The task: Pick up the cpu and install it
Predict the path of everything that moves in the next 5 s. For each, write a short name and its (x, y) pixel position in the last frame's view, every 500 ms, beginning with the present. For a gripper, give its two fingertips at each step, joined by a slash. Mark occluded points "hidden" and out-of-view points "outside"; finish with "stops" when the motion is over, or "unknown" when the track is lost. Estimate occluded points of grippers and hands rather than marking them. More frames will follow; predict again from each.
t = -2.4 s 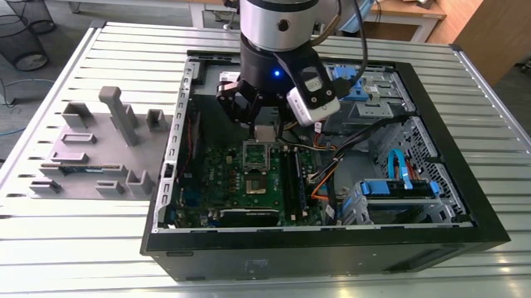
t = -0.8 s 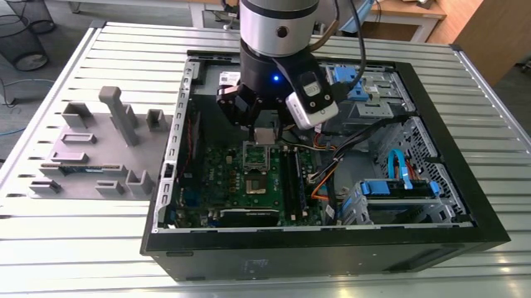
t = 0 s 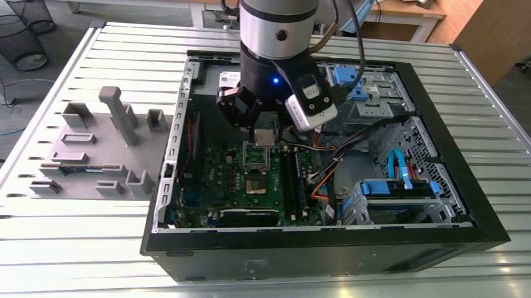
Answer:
square silver CPU chip: (265, 137) (264, 138) (264, 139) (264, 139) (264, 140) (264, 141) (264, 142) (263, 145) (263, 147) stops
gripper: (278, 140)/(255, 141) (278, 141)/(255, 142) (278, 142)/(255, 143) (278, 142)/(255, 143) (278, 143)/(255, 144) (278, 143)/(255, 144) (277, 145)/(255, 146) (277, 147)/(255, 148) (277, 149)/(255, 150) stops

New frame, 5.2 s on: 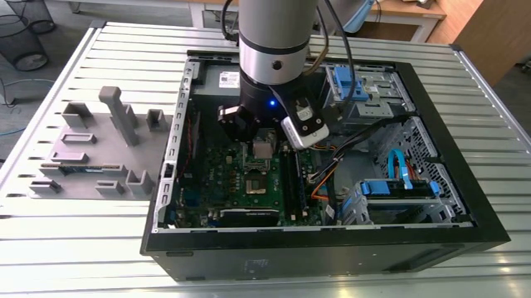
square silver CPU chip: (262, 150) (262, 151) (262, 153) (262, 154) (261, 156) (261, 158) stops
gripper: (276, 153)/(255, 154) (276, 154)/(254, 155) (276, 156)/(254, 157) (276, 157)/(254, 158) (275, 159)/(254, 160) (275, 160)/(254, 161) stops

